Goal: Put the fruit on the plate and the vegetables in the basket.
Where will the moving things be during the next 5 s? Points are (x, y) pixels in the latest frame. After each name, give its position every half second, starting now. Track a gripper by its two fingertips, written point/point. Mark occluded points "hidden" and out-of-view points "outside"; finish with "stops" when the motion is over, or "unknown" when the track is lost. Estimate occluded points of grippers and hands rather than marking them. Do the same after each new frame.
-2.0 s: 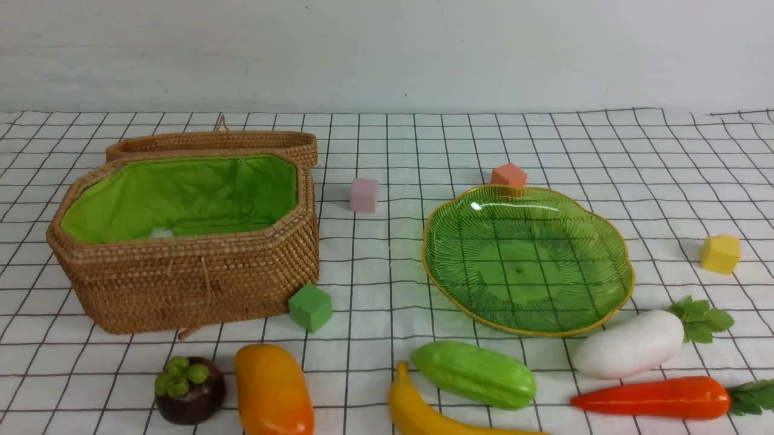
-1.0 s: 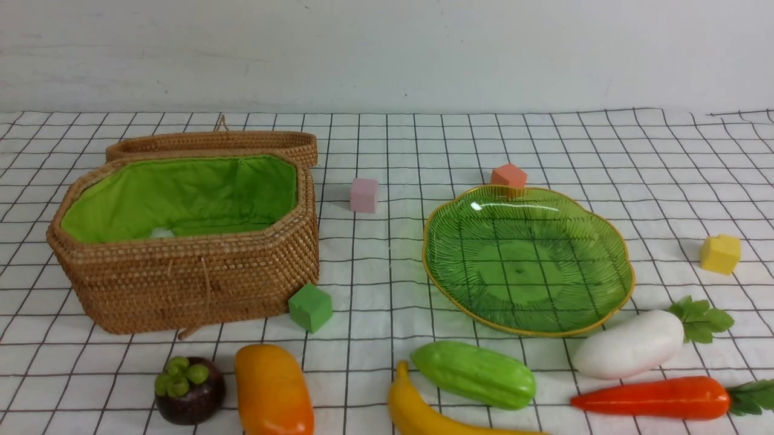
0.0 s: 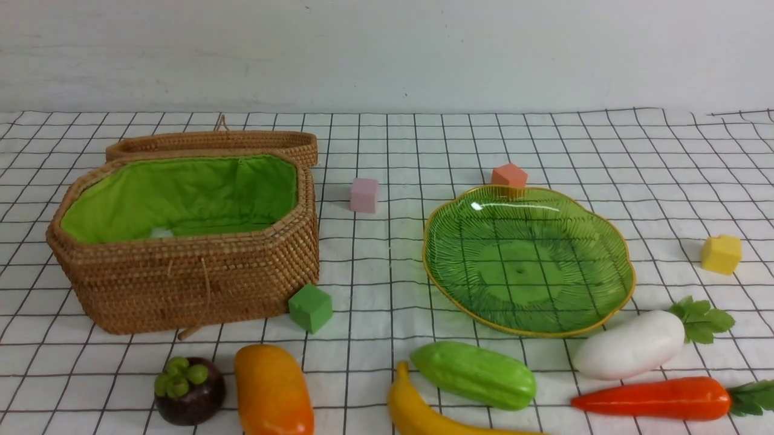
purple mangosteen: (190, 390) (188, 392) (186, 394) (183, 385) (366, 204) (489, 257) (495, 270) (486, 268) (486, 271) (482, 276) (486, 278)
orange mango: (273, 391) (273, 391) (273, 391) (273, 391) (273, 391) (273, 391) (273, 391) (273, 391) (276, 393) (306, 360) (432, 176)
white radish with green leaves: (647, 340) (651, 348) (656, 356) (660, 366) (660, 366) (654, 348) (651, 343) stops
robot's left gripper: outside (77, 379)/(132, 367) (147, 383)/(217, 369) (156, 388)/(214, 376) (346, 197)/(403, 190) (473, 254)/(521, 255) (459, 234)/(515, 243) (339, 155)/(405, 163) (233, 393)/(302, 388) (279, 412)/(339, 411) (425, 177)/(484, 167)

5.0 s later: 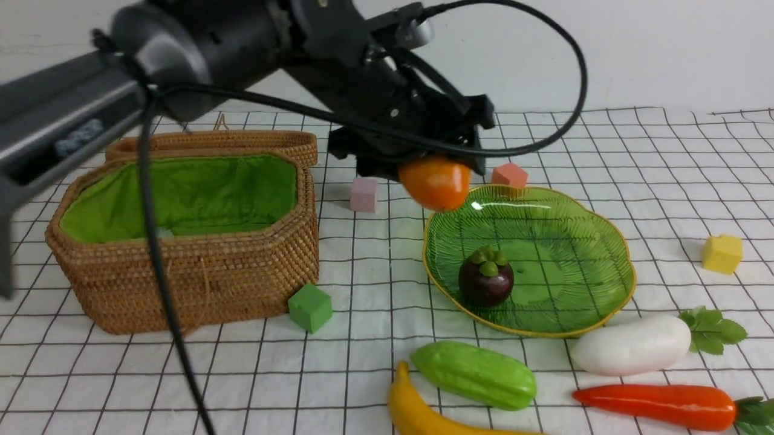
orange mango: (432, 176) (545, 257) (558, 244) (559, 249) (561, 254) (558, 250) (553, 243) stops
robot's left gripper: (425, 177)/(484, 167) (523, 234)/(584, 233) (503, 196)/(554, 207) outside outside outside outside outside outside stops

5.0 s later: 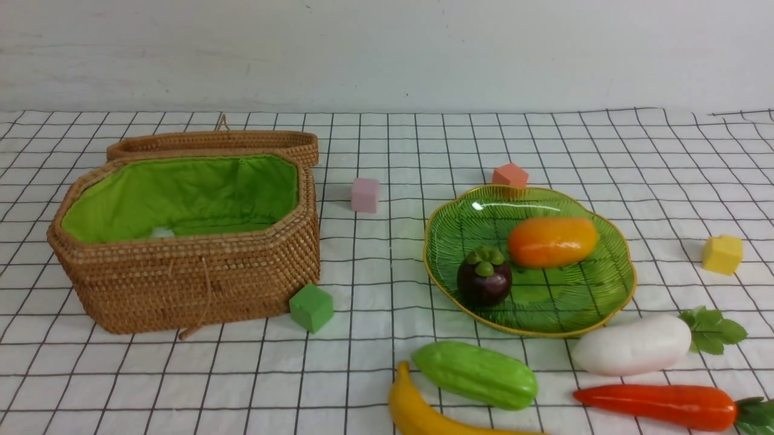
yellow banana: (450, 418) (450, 418) (453, 409) (468, 364) (482, 319) (502, 285) (528, 266) (524, 262) stops
green cucumber: (474, 373) (474, 373) (476, 373) (484, 372) (492, 371) (497, 370) (497, 370) (497, 370) (467, 362) (383, 273) (246, 150)
robot's right gripper: outside outside (625, 372)/(651, 366) outside/(472, 398) outside (510, 220)/(533, 207) (506, 239)/(534, 233) (508, 241)/(555, 224) (475, 401)/(514, 376) (453, 362)/(475, 348) (281, 200)/(306, 190)

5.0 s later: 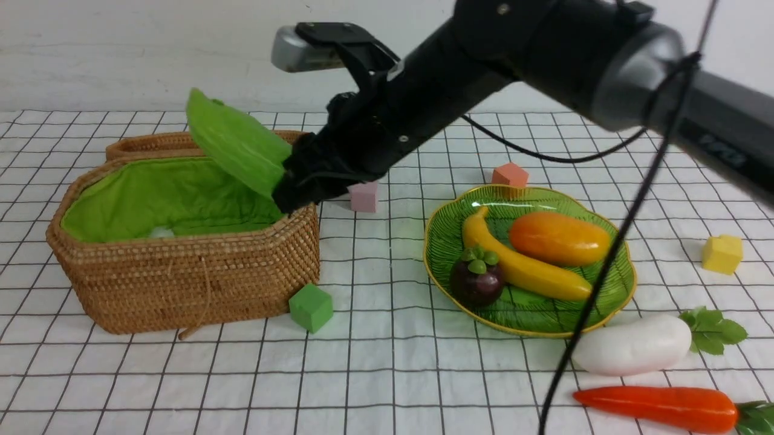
green cucumber: (246, 150) (252, 193) (224, 231) stops
orange carrot: (680, 407) (680, 407) (680, 407) (680, 407) (675, 420) (566, 282) (208, 118) (203, 227) hidden hidden hidden
robot's right gripper: (281, 200)/(306, 190) (265, 197)/(311, 183) (480, 166)/(530, 137) outside/(694, 392) outside/(689, 409) (568, 305)/(575, 273) (203, 137)/(228, 112) (188, 201)/(226, 162) (437, 164)/(460, 120) (674, 375)/(670, 314) (649, 374)/(637, 317)

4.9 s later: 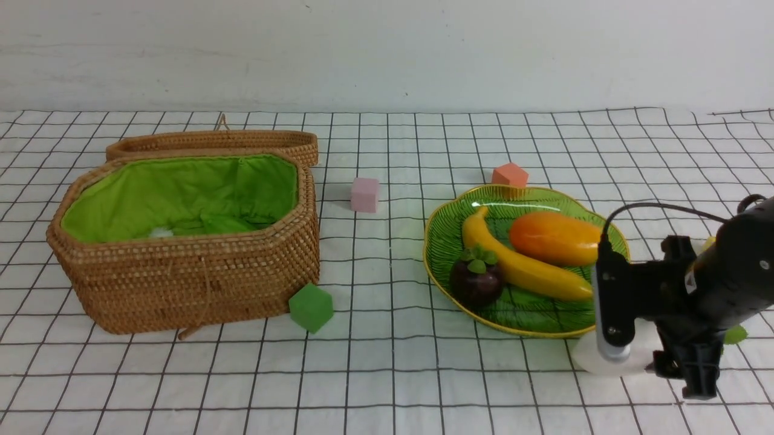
white radish with green leaves: (651, 342) (674, 376) (341, 150) (227, 143) (204, 183) (200, 210) stops
robot's right gripper: (653, 369)/(643, 311) (672, 417)/(659, 368) (311, 182)/(327, 134) (183, 160)/(216, 129) (240, 156)/(265, 113) (594, 37)/(594, 37) (730, 187)/(730, 187) outside outside outside outside

